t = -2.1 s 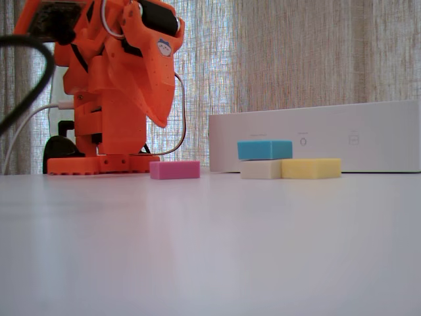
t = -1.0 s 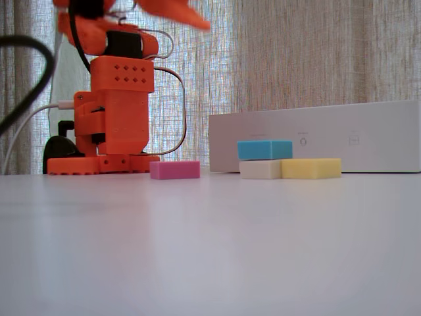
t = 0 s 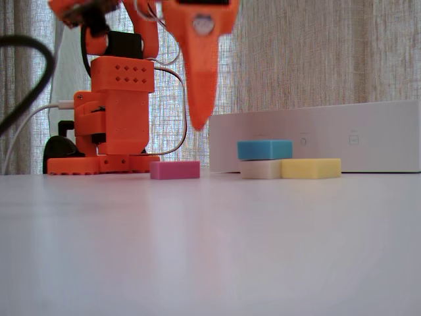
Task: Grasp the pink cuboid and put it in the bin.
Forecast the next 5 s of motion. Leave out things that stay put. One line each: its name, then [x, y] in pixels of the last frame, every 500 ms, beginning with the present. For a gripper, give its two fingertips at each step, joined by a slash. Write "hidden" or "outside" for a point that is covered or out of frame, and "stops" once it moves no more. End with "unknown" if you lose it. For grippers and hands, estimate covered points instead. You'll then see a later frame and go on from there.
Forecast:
pink cuboid: [175, 170] [175, 170] [175, 170] [175, 170] [176, 169] [219, 143] [263, 116] hidden hidden hidden hidden
orange robot gripper: [197, 130]/[199, 130] [190, 151]/[194, 154] [183, 173]/[189, 178] [178, 174]/[181, 178] [173, 174]/[174, 177] [210, 148]/[224, 146] [246, 121]/[275, 115] [258, 111]/[334, 63] outside [168, 108]/[182, 86] [168, 112]/[175, 103]

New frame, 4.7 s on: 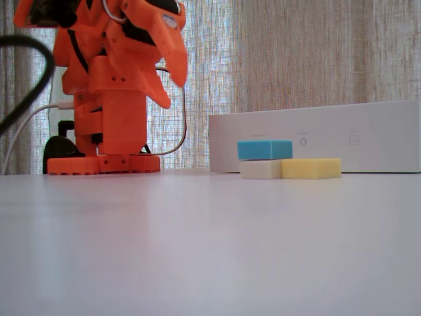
orange robot gripper: [168, 108]/[182, 86] [168, 115]/[171, 114] [167, 126]/[170, 124] stops

